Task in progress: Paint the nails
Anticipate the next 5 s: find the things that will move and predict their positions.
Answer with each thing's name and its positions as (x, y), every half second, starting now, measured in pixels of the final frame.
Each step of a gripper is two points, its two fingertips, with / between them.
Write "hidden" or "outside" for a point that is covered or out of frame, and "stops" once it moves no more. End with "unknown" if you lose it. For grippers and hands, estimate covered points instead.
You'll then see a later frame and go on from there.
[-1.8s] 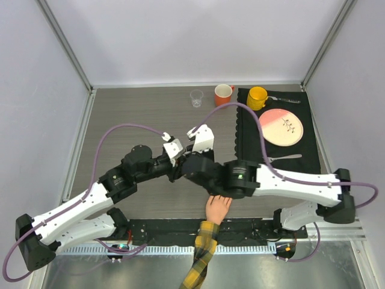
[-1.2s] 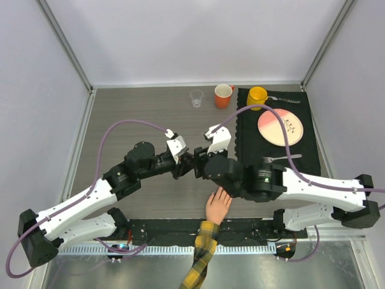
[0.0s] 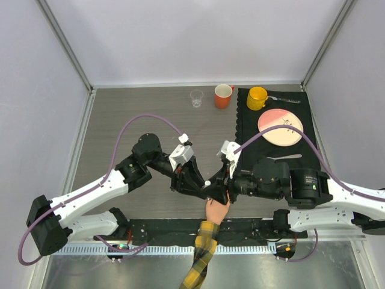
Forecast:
nail polish bottle with white cap: (208, 188) (209, 190) hidden hidden hidden (203, 186) (203, 188) (203, 185) hidden (205, 162) (204, 176)
robot's left gripper: (209, 192)/(207, 197) (209, 192)/(206, 197) (199, 161)/(201, 165) (195, 156)/(198, 159) (209, 173)/(208, 178) (206, 191)/(203, 195) (206, 193)/(203, 198) (205, 180)/(204, 185) (188, 153)/(190, 156) (204, 161)/(204, 165) (206, 182)/(204, 186)
robot's right gripper: (202, 191)/(205, 182) (204, 185)/(205, 184) (198, 158)/(201, 157) (196, 161)/(206, 157) (214, 179)/(223, 166) (199, 191)/(204, 180) (198, 189)/(201, 181) (198, 176)/(199, 173) (189, 149)/(194, 148) (199, 168)/(213, 155) (199, 181)/(205, 169)

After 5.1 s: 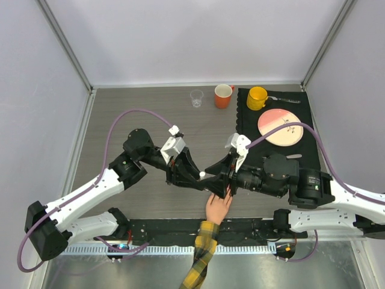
nail polish bottle with white cap: (203, 179) (205, 180) hidden (202, 159) (203, 172) (203, 175) (205, 170) (206, 156) (205, 154) (205, 176) (203, 166)
robot's left gripper: (206, 182)/(204, 187) (206, 178)/(204, 183) (194, 152)/(196, 155) (204, 164)/(205, 168) (206, 176)/(205, 181) (205, 179)/(203, 183) (205, 178)/(204, 183) (196, 152)/(198, 156) (202, 158)/(203, 162) (204, 180)/(203, 184) (203, 181)/(201, 186)
robot's right gripper: (199, 181)/(204, 170) (200, 175)/(201, 173) (195, 148)/(198, 147) (204, 159)/(218, 151) (198, 177)/(207, 165) (196, 176)/(201, 169) (200, 171)/(202, 169) (199, 147)/(202, 146) (207, 151)/(221, 145) (201, 177)/(210, 165) (203, 174)/(203, 174)

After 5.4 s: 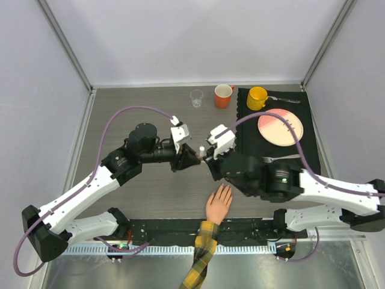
nail polish bottle with white cap: (202, 154) (196, 144) hidden hidden (202, 161) hidden hidden hidden hidden hidden (223, 142)
robot's left gripper: (199, 157)/(200, 161) (193, 147)/(195, 151) (201, 160)/(203, 164) (202, 162)/(203, 166) (194, 148)/(202, 164) (176, 131)/(192, 147) (174, 131)/(191, 145) stops
robot's right gripper: (203, 158)/(204, 157) (203, 152)/(208, 150) (198, 149)/(209, 144) (199, 152)/(205, 149) (212, 152)/(215, 151) (254, 163)/(257, 164) (242, 149)/(244, 149) (224, 135)/(226, 135) (220, 135)/(230, 136) (237, 123)/(257, 126) unknown

